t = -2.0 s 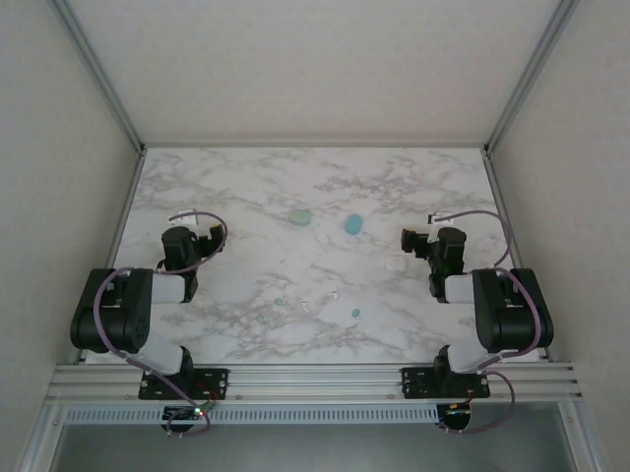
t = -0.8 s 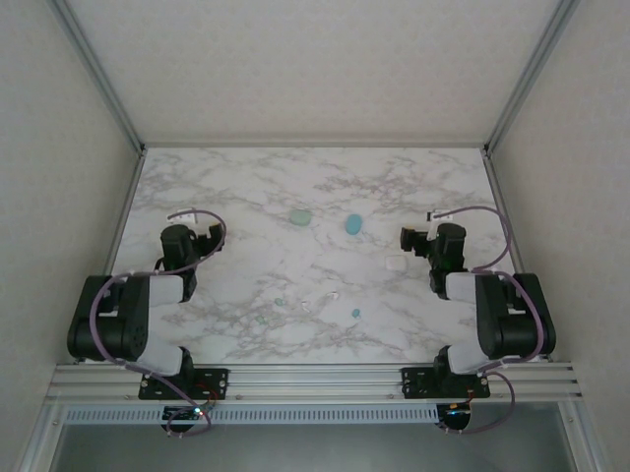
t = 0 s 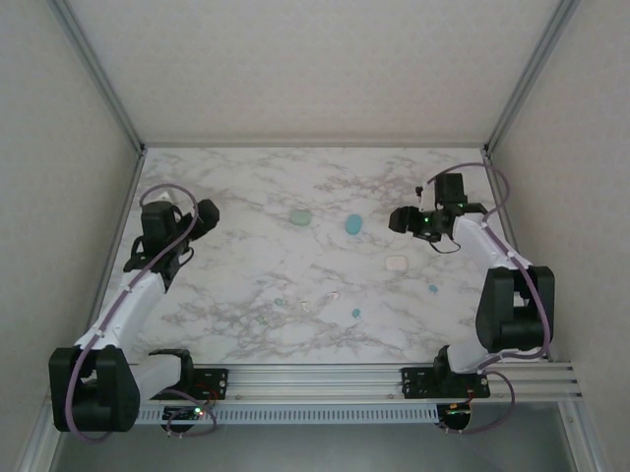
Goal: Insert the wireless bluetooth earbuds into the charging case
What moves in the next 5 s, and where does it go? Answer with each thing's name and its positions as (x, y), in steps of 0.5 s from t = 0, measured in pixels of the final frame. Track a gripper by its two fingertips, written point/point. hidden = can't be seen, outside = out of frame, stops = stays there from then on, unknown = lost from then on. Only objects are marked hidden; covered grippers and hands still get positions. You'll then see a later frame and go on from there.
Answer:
white charging case: (396, 263) (396, 263) (389, 264) (381, 267) (374, 268) (372, 271) (366, 279) (364, 277) hidden (340, 232) (338, 228)
robot's left gripper: (180, 226)/(208, 207) (205, 234)/(231, 218) (204, 235)/(231, 219) (204, 237)/(230, 221) (204, 238)/(231, 222) (202, 237)/(229, 221) (199, 239)/(226, 223) (198, 240)/(226, 224) (235, 217)/(256, 206) (304, 208)/(320, 208) (320, 220)/(336, 223)
robot's right gripper: (390, 224)/(409, 230) (389, 245)/(408, 252) (381, 254)/(401, 260) (374, 265)/(392, 270) (359, 270)/(376, 276) (360, 270)/(378, 261) (361, 275)/(374, 262) (364, 271)/(372, 263) (343, 243)/(349, 231) (333, 235)/(339, 221) (330, 230)/(336, 215)

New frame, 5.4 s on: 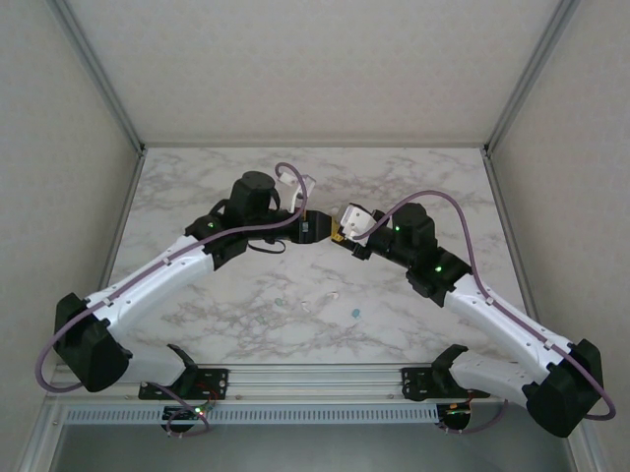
white charging case: (337, 225) (337, 225) (329, 211) (326, 201) (324, 191) (324, 193) (326, 196) stops
robot's left gripper: (325, 223)/(336, 225) (330, 223)/(337, 224) (323, 215)/(327, 217) (311, 195)/(314, 197) (317, 195)/(320, 197) (318, 196)/(321, 199) (321, 198)/(323, 201) (320, 197)/(325, 203) (325, 198)/(329, 202) stops
robot's right gripper: (329, 229)/(336, 214) (328, 228)/(335, 214) (332, 229)/(347, 204) (341, 200)/(345, 189) (332, 202)/(332, 189) (336, 199)/(334, 187) stops

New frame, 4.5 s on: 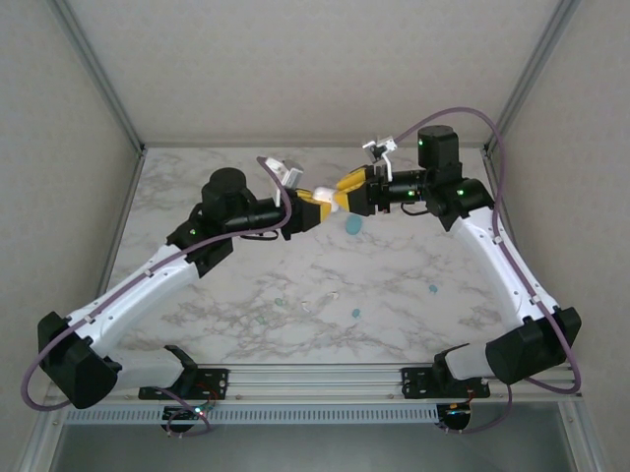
white charging case: (326, 200) (325, 200) (323, 202) (314, 204) (278, 206) (251, 205) (240, 208) (235, 210) (235, 210) (238, 210) (263, 204)
robot's left gripper: (325, 201)/(329, 205) (325, 200)/(329, 204) (326, 206)/(329, 211) (314, 205)/(319, 211) (275, 209)/(280, 213) (248, 209)/(253, 212) (240, 213)/(246, 216) (234, 215)/(240, 218) (234, 215)/(241, 219) (237, 214)/(244, 218) (255, 206)/(260, 209)
robot's right gripper: (336, 200)/(337, 189) (335, 202)/(337, 189) (333, 195)/(337, 184) (336, 181)/(344, 175) (344, 242)/(356, 244) (314, 298)/(326, 298) (297, 301)/(313, 299) (297, 307)/(311, 303) (299, 309)/(310, 305) (301, 308)/(309, 305) (313, 244)/(320, 244)

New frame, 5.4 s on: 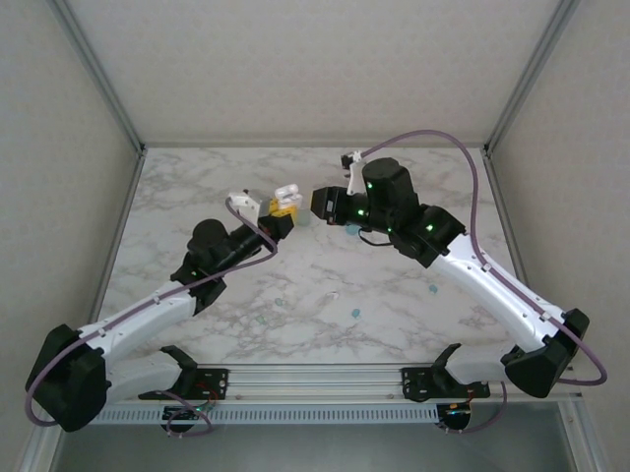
robot's left gripper: (288, 202)/(294, 206) (299, 198)/(304, 202) stops
robot's right gripper: (308, 200)/(314, 200) (298, 185)/(304, 186) (290, 194)/(295, 195) (289, 196)/(297, 196) (290, 197)/(302, 197) (291, 196)/(304, 195) (295, 205)/(307, 204) (292, 205)/(302, 205) (291, 202)/(301, 202) stops

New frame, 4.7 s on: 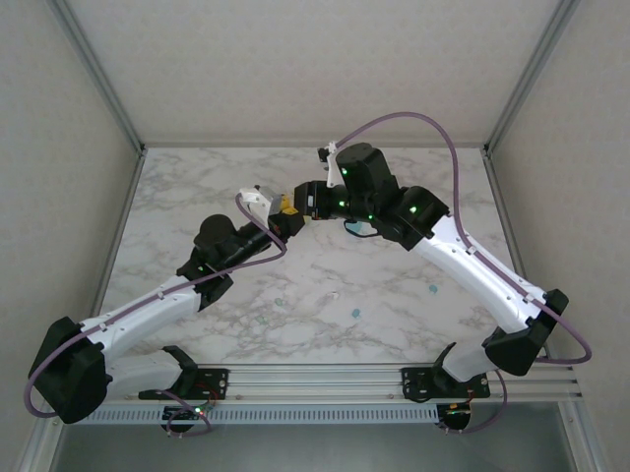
robot's right gripper: (292, 197)/(301, 197) (293, 199)/(303, 198) (290, 197)/(300, 196) (298, 198)/(305, 196) (303, 198)/(309, 196) (300, 199)/(307, 196) (295, 199)/(304, 194) (289, 198)/(301, 194) (303, 193)/(313, 190) (299, 199)/(304, 197) (300, 199)/(306, 197)

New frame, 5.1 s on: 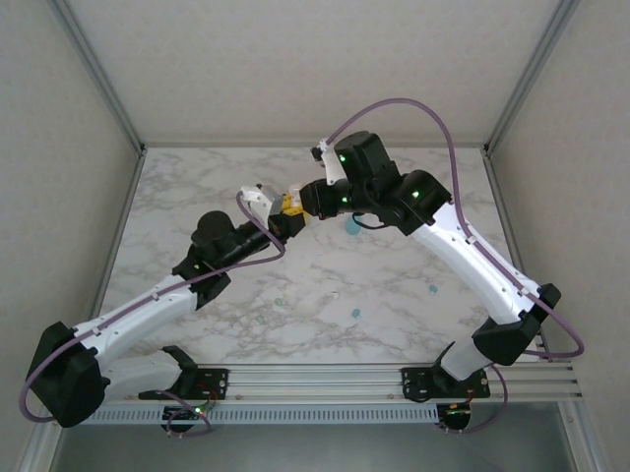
white charging case: (300, 198) (299, 194) (270, 204) (261, 206) (262, 206) (264, 207) (264, 207) (266, 207) (270, 206) stops
white earbud: hidden (308, 194) (280, 203) (271, 205) (272, 205) (273, 206) (274, 206) (276, 206) (279, 205) stops
white earbud: (334, 295) (334, 295) (334, 295) hidden hidden (323, 281) (323, 282) (332, 287) (343, 293) (348, 296) (348, 296)
robot's left gripper: (302, 199)/(307, 204) (298, 198)/(303, 202) (269, 208)/(275, 212) (260, 210)/(266, 214) (261, 211)/(267, 215) (262, 212)/(269, 216) (262, 212)/(269, 216) (263, 212)/(269, 216) (267, 209)/(273, 213) stops
robot's right gripper: (300, 198)/(307, 196) (336, 195)/(349, 193) (338, 280)/(352, 283) (321, 301)/(339, 304) (318, 298)/(333, 300) (302, 279)/(316, 280) (310, 280)/(322, 278) (317, 285)/(323, 284) (338, 292)/(344, 293) (358, 293)/(365, 296) (342, 291)/(353, 294)

